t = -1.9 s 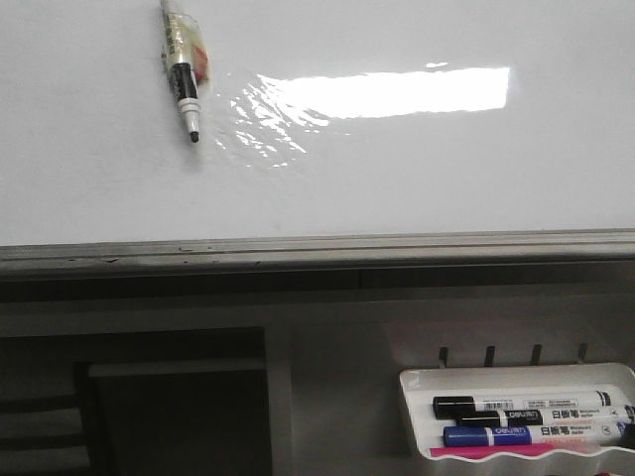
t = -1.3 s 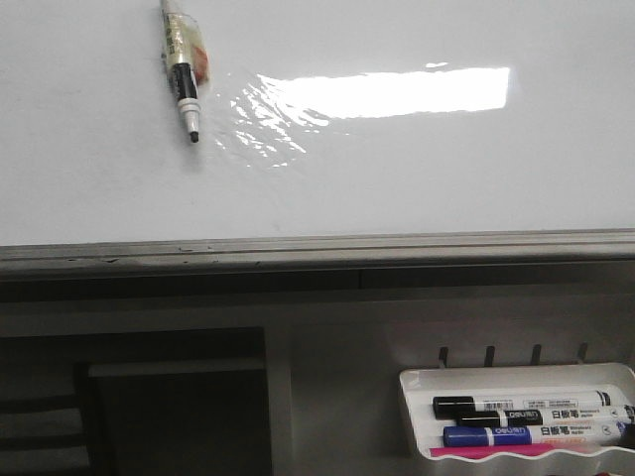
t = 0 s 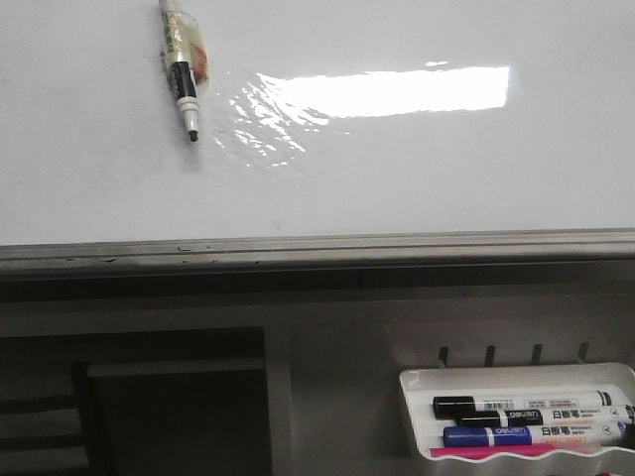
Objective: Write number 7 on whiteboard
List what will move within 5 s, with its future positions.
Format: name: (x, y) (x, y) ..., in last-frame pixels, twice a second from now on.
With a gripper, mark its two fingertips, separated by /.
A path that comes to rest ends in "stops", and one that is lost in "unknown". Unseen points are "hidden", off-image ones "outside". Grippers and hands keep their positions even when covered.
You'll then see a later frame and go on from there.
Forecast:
black marker with taped red magnet: (182, 61) (182, 61) (182, 61) (182, 61) (182, 61) (182, 61) (202, 46) (235, 22) (343, 57) (353, 90) (344, 96)
left gripper: outside outside outside outside (161, 53)/(89, 84) (209, 70)/(141, 96) (245, 72)/(194, 87) (258, 60)/(231, 62) (337, 141)/(312, 128) (327, 183)/(302, 165) (318, 186)/(290, 168)
right gripper: outside outside outside outside outside outside outside outside (591, 10)/(603, 24) (482, 4)/(498, 22) (373, 13)/(412, 67)

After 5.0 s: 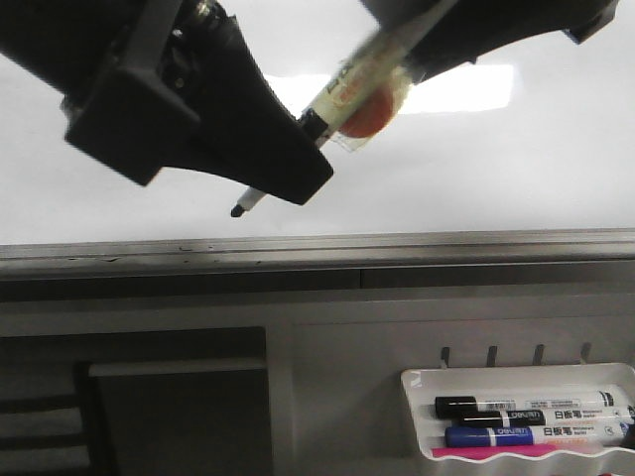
black marker with taped red magnet: (344, 96) (342, 92) (413, 26) (516, 2) hidden (377, 4) (390, 20) (443, 10) (437, 60) (435, 91) (456, 63)
left gripper: (317, 186)/(290, 169) (332, 175)/(290, 154) outside outside outside outside outside outside outside outside (298, 28)/(260, 15)
right gripper: (373, 12)/(413, 67) (379, 34)/(405, 63) (478, 0)/(486, 2) outside outside outside (417, 0)/(439, 10) (482, 0)/(494, 2) (472, 35)/(491, 49) (475, 54)/(499, 75) (510, 12)/(532, 38)

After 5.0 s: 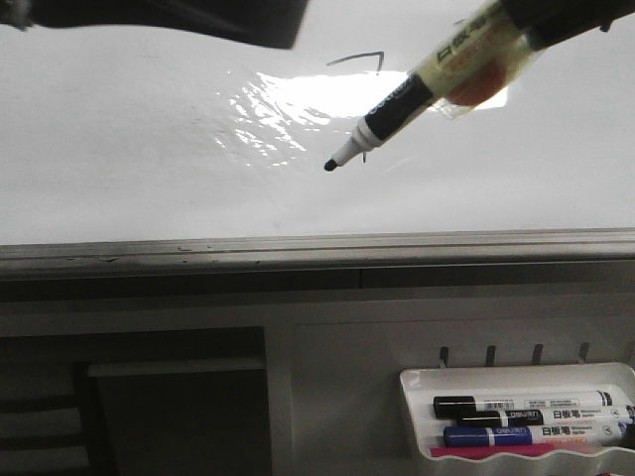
black marker with taped red magnet: (456, 63) (462, 77) (462, 74) (466, 79) (391, 22) (115, 5) (149, 32) (194, 56) (188, 61) stops
left gripper: (298, 28)/(260, 15) (425, 157)/(365, 144) (423, 152)/(381, 139) (423, 163)/(391, 149) (384, 79)/(359, 71) (146, 14)/(124, 16) (163, 74)/(144, 68) (211, 89)/(190, 73) (217, 66)/(148, 83) outside outside
right gripper: (510, 12)/(532, 38) (518, 18)/(544, 50) (519, 16)/(544, 47) (522, 16)/(548, 46) (554, 0)/(571, 48) outside outside outside outside outside outside

